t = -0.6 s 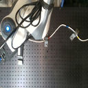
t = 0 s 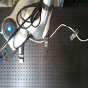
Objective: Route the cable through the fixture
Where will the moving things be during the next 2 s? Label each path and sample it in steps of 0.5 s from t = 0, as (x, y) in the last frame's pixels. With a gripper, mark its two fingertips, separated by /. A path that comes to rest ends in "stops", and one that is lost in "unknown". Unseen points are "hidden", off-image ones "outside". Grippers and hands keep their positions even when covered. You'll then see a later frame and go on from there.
robot's right gripper: (27, 36)/(28, 36) (29, 34)/(29, 33) (29, 32)/(29, 31) (26, 30)/(27, 30) (24, 29)/(25, 28)

